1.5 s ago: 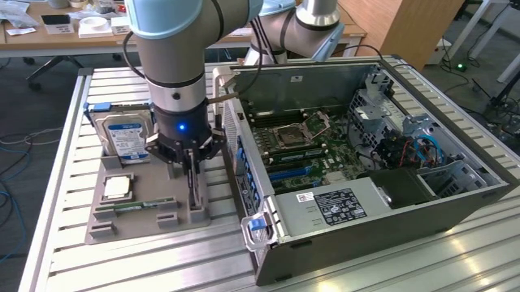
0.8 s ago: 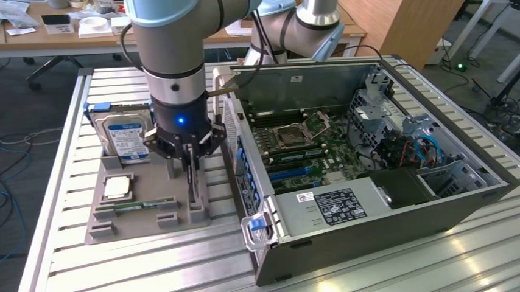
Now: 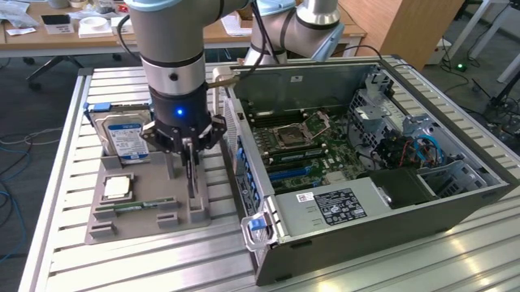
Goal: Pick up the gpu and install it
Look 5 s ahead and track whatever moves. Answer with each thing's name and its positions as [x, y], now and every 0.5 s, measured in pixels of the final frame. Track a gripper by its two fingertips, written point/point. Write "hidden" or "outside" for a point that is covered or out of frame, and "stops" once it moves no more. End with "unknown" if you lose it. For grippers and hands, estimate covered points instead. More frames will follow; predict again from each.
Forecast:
graphics card: [190, 162] [190, 158] [189, 153] [188, 148] [188, 144] [187, 139] [187, 133] [187, 127] [186, 121] [185, 116] [185, 109]
gripper: [195, 161]/[186, 162] [195, 158]/[186, 159] [195, 154]/[185, 155] [194, 149]/[184, 150] [194, 144]/[184, 145] [193, 140]/[183, 141] [193, 135]/[182, 136] [192, 130]/[182, 131] [192, 125]/[181, 126] [191, 119]/[180, 120] [190, 113]/[179, 114]

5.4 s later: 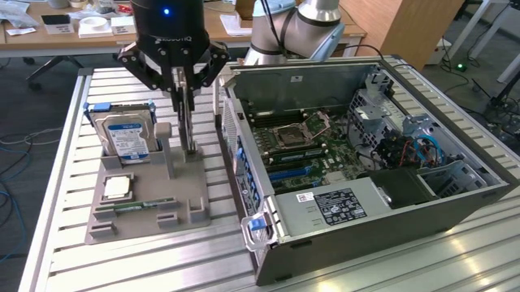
graphics card: [184, 105] [184, 103] [184, 101] [185, 100] [185, 99] [185, 99] [187, 99] [190, 99] [193, 99] [198, 99] [202, 98]
gripper: [190, 108]/[179, 109] [190, 105]/[178, 106] [190, 105]/[178, 106] [189, 103]/[178, 104] [189, 103]/[178, 104] [191, 103]/[179, 104] [193, 103]/[181, 103] [196, 102]/[184, 103] [199, 102]/[188, 103] [203, 102]/[192, 102] [207, 101]/[196, 102]

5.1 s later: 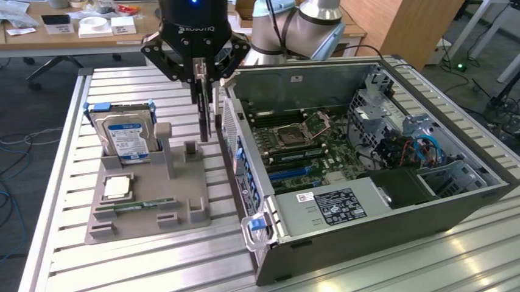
graphics card: [203, 98] [207, 98] [212, 97] [217, 97] [222, 97] [227, 97] [232, 96] [237, 95] [243, 95] [249, 94] [255, 94]
gripper: [208, 101]/[197, 102] [212, 101]/[201, 101] [217, 100]/[206, 101] [221, 100]/[210, 100] [225, 99]/[214, 100] [230, 99]/[219, 99] [235, 98]/[224, 99] [240, 98]/[229, 98] [245, 97]/[234, 97] [250, 96]/[240, 97] [256, 96]/[246, 96]

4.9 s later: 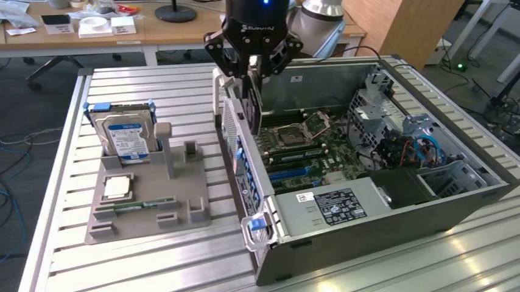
graphics card: [253, 94] [260, 93] [267, 92] [275, 92] [284, 91] [292, 91] [299, 90] [305, 90] [311, 89] [318, 88] [323, 88]
gripper: [255, 96]/[244, 96] [261, 95]/[251, 96] [268, 94]/[258, 95] [276, 94]/[266, 94] [284, 93]/[274, 93] [292, 92]/[282, 93] [299, 91]/[290, 92] [306, 91]/[297, 91] [313, 90]/[303, 90] [319, 89]/[310, 90] [324, 89]/[315, 89]

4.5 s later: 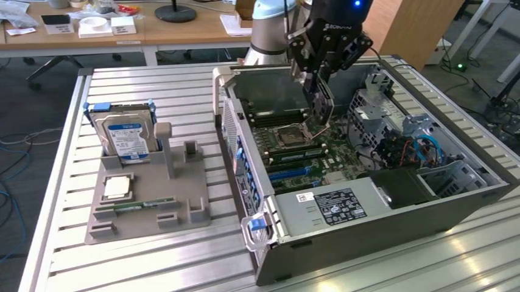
graphics card: [318, 88] [323, 88] [328, 88] [333, 87] [338, 87] [343, 86] [348, 86] [352, 86] [356, 85] [361, 84] [364, 84]
gripper: [319, 89]/[310, 90] [324, 89]/[315, 89] [329, 88]/[321, 89] [334, 88]/[326, 88] [339, 87]/[331, 88] [345, 87]/[336, 87] [349, 86]/[341, 87] [353, 86]/[345, 86] [358, 85]/[349, 86] [362, 85]/[354, 85] [366, 85]/[358, 85]

